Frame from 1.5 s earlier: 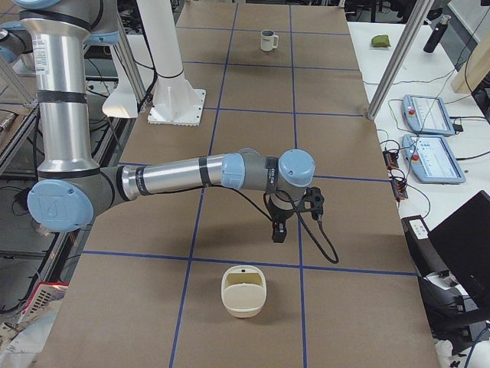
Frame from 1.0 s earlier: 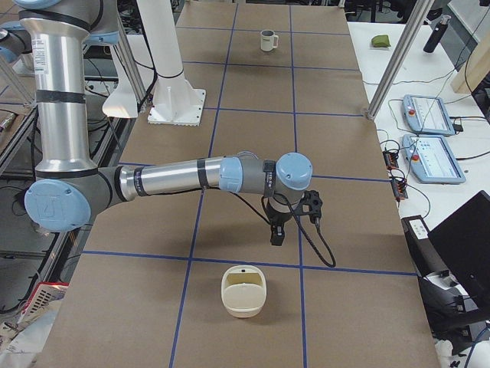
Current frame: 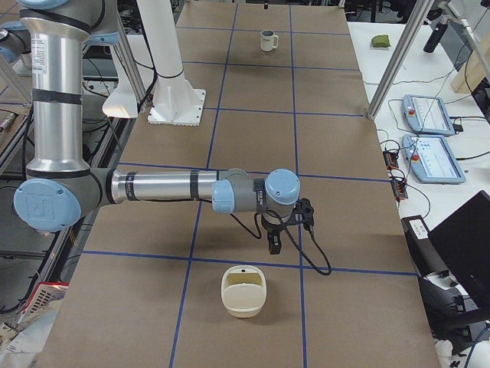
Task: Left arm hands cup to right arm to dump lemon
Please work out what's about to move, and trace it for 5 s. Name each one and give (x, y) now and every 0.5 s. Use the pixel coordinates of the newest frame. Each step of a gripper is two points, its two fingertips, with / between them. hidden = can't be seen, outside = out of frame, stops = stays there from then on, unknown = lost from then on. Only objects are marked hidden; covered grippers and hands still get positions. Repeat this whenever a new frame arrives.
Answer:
white mug: (268, 41) (268, 41) (268, 41) (268, 41) (270, 42) (277, 50) (285, 60) (291, 70) (296, 81) (295, 85) (292, 87)
robot's left gripper: (266, 9)/(264, 14) (269, 23)/(266, 29) (273, 28)/(270, 34) (271, 34)/(269, 39) (270, 40)/(270, 40) (279, 39)/(279, 40) (282, 53)/(283, 53) (288, 67)/(289, 68) (292, 76)/(292, 76) (290, 82)/(291, 82) (288, 82)/(288, 83)
robot's right gripper: (269, 223)/(272, 248) (268, 219)/(272, 244) (267, 219)/(272, 243) (267, 218)/(272, 243) (267, 218)/(272, 242) (280, 197)/(285, 220) (288, 155)/(288, 174) (278, 114)/(277, 131) (267, 90)/(268, 106) (267, 87)/(270, 100) (273, 87)/(274, 99)

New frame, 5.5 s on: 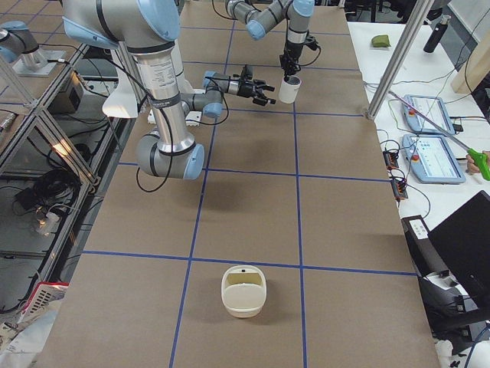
white mug: (289, 90) (284, 90) (279, 91) (276, 91) (276, 91) (276, 90) (276, 89) (280, 112) (279, 152) (277, 190) (268, 214)
yellow lemon: hidden hidden hidden hidden hidden hidden hidden (282, 116) (281, 154) (280, 185) hidden
robot's left gripper: (284, 83)/(285, 84) (277, 85)/(278, 86) (274, 85)/(274, 85) (272, 85)/(272, 86) (271, 85)/(271, 85) (271, 81)/(273, 84) (275, 57)/(285, 65) (280, 52)/(291, 59) (280, 53)/(291, 60) stops
robot's right gripper: (274, 91)/(275, 103) (274, 93)/(275, 104) (274, 93)/(275, 105) (274, 93)/(275, 104) (275, 94)/(276, 104) (275, 94)/(276, 104) (276, 92)/(277, 103) (281, 107)/(282, 123) (282, 150)/(283, 169) (280, 187)/(281, 209) (277, 215)/(275, 240)

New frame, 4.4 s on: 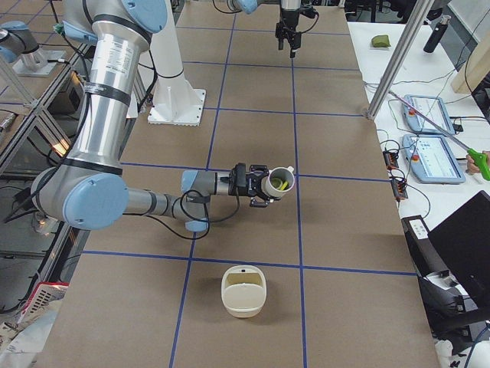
white mug: (279, 183) (271, 207) (262, 232) (255, 250) (251, 254) (247, 258) (252, 250) (258, 239) (270, 220) (289, 183) (309, 147)
robot's left gripper: (280, 54)/(291, 61) (279, 55)/(290, 63) (278, 56)/(289, 64) (279, 56)/(289, 63) (280, 56)/(290, 63) (282, 55)/(293, 62) (283, 54)/(294, 61) (284, 53)/(295, 60) (284, 53)/(295, 60) (288, 52)/(299, 60) (292, 51)/(301, 60)
robot's right gripper: (280, 178)/(281, 199) (279, 210)/(278, 234) (268, 221)/(262, 244) (260, 233)/(252, 248) (257, 243)/(247, 246) (256, 248)/(247, 245) (256, 248)/(247, 240) (259, 238)/(249, 231) (282, 205)/(270, 209) (317, 165)/(303, 179) (333, 135)/(323, 155)

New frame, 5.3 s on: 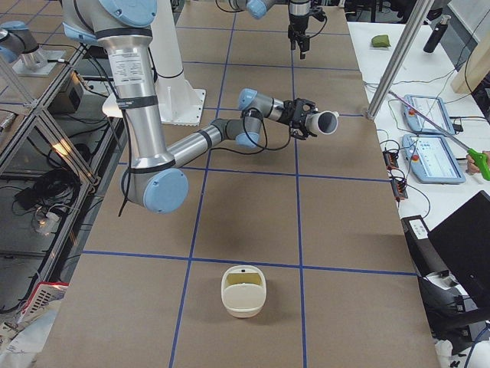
white mug: (322, 123) (299, 102) (290, 91) (287, 85) (286, 81) (286, 81) (286, 81) (286, 80) (286, 80) (286, 80) (288, 74)
robot's left gripper: (293, 54)/(301, 62) (293, 59)/(303, 66) (291, 59)/(303, 66) (288, 64)/(298, 73) (284, 64)/(293, 72) (276, 70)/(283, 77) (276, 70)/(282, 77) (277, 70)/(284, 77) (278, 71)/(283, 76) stops
robot's right gripper: (322, 117)/(317, 137) (296, 97)/(293, 112) (288, 91)/(286, 103) (286, 86)/(285, 96) stops

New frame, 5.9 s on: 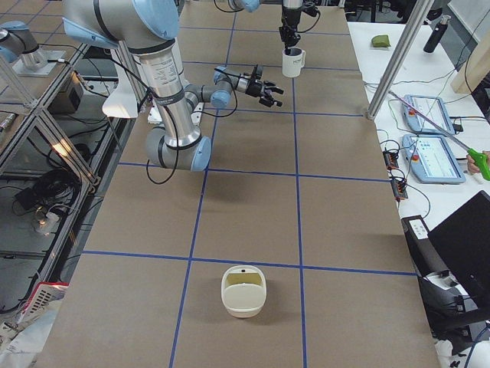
white mug: (292, 63) (288, 51) (284, 40) (279, 28) (277, 30) (274, 32) (272, 34) (270, 37) (269, 40) stops
robot's left gripper: (286, 57)/(286, 58) (281, 47)/(281, 47) (281, 34)/(281, 34) (278, 26)/(278, 26) (272, 29)/(272, 29) (271, 30)/(271, 30) (269, 32)/(269, 33) (266, 38)/(266, 38) (266, 36)/(267, 38) (273, 19)/(274, 24) (278, 3)/(278, 10)
robot's right gripper: (283, 95)/(282, 106) (292, 101)/(293, 113) (298, 115)/(302, 129) (300, 139)/(306, 158) (296, 152)/(301, 174) (295, 153)/(300, 175) (295, 152)/(299, 175) (294, 152)/(299, 174) (293, 151)/(298, 173) (290, 160)/(293, 182) (277, 188)/(280, 212)

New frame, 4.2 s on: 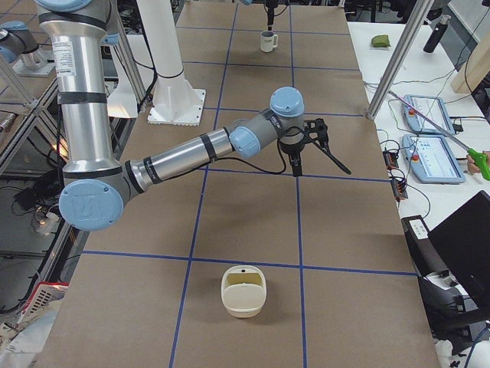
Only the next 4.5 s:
robot's left gripper: (268, 30)/(269, 34) (277, 10)/(277, 16) (280, 1)/(279, 7) outside/(281, 3) stops
robot's right gripper: (292, 152)/(297, 174) (287, 171)/(288, 194) (269, 202)/(272, 226) (260, 211)/(264, 236) (260, 213)/(264, 239) (261, 213)/(265, 239) (262, 208)/(265, 234) (263, 206)/(268, 232) (264, 199)/(271, 224) (265, 202)/(272, 227)

